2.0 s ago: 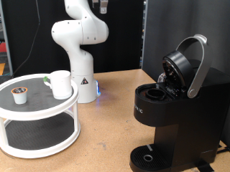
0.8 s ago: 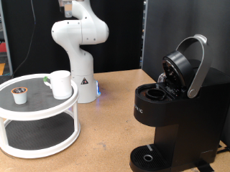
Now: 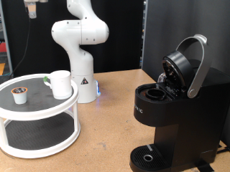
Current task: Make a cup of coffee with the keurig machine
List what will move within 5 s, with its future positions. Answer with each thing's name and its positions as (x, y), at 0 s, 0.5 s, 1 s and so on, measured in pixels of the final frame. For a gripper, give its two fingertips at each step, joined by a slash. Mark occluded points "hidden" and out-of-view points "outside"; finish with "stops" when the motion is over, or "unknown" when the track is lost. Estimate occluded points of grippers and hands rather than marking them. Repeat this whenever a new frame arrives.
robot gripper: (33, 18)/(30, 14) (24, 23)/(23, 19) (9, 31)/(11, 27) (8, 37)/(10, 33) (10, 54)/(12, 49) (11, 71)/(13, 64) (15, 81)/(17, 74) (19, 90)/(20, 82) (20, 92)/(20, 85) (21, 94)/(21, 88) (22, 96)/(21, 90)

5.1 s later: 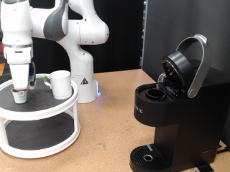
white coffee pod with orange rim: (20, 95) (21, 86) (21, 72) (47, 70) (66, 68) (81, 67) (95, 65) (113, 61) (125, 57) (135, 55) (139, 61)
robot gripper: (22, 96)/(21, 91) (22, 86)/(22, 82) (22, 69)/(22, 66) (46, 67)/(47, 64) (66, 66)/(66, 63) (81, 64)/(80, 62) (95, 62)/(93, 59) (113, 58)/(111, 56) (124, 55)/(121, 53) (136, 53)/(131, 51) (140, 59)/(134, 57)

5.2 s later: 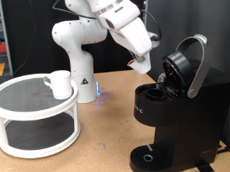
white coffee pod with orange rim: (141, 64) (145, 76) (150, 83) (153, 87) (154, 89) (154, 89) (155, 90) stops
robot gripper: (142, 61)/(136, 59) (147, 74)/(141, 71) (152, 80)/(146, 77) (155, 85)/(149, 81) (157, 89)/(149, 84) (158, 92)/(148, 85) (162, 96)/(147, 83) (163, 92)/(146, 78) (161, 86)/(144, 74) (157, 83)/(140, 72) (154, 86)/(138, 74)

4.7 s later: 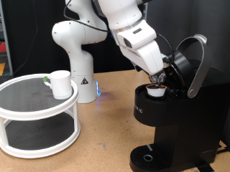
robot gripper: (156, 82)/(139, 71) (153, 88)/(138, 77) (153, 92)/(137, 81) (153, 93)/(138, 82) (153, 94)/(138, 82) (154, 92)/(140, 81) (151, 77)/(139, 68) (142, 62)/(131, 55) (134, 47)/(124, 42) (139, 39)/(128, 35) (154, 34)/(140, 31)

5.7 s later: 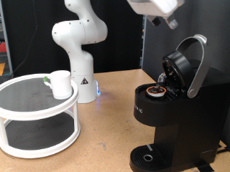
black Keurig lid with silver handle: (186, 66) (186, 66) (186, 66) (186, 66) (186, 66) (186, 66) (181, 69) (174, 73) (168, 76) (164, 84) (164, 88)
robot gripper: (175, 28)/(157, 25) (192, 30)/(173, 27) (200, 31)/(184, 28) (203, 31)/(196, 30) (205, 33)/(201, 33) (206, 36)/(201, 35) (191, 40)/(187, 40) (172, 46)/(168, 45) (153, 51)/(150, 50) (138, 74)/(135, 72) (132, 89)/(129, 87)

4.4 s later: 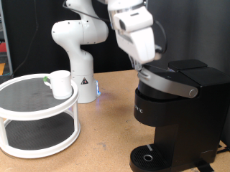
black Keurig lid with silver handle: (164, 83) (164, 88) stops
robot gripper: (139, 70)/(136, 68) (132, 89)/(129, 87) (132, 88)/(130, 86) (132, 72)/(129, 71) (130, 57)/(128, 56) (129, 63)/(128, 61) (123, 60)/(124, 58) (112, 54)/(114, 51) (101, 47)/(103, 44) (87, 39)/(89, 36) (75, 33)/(77, 29)

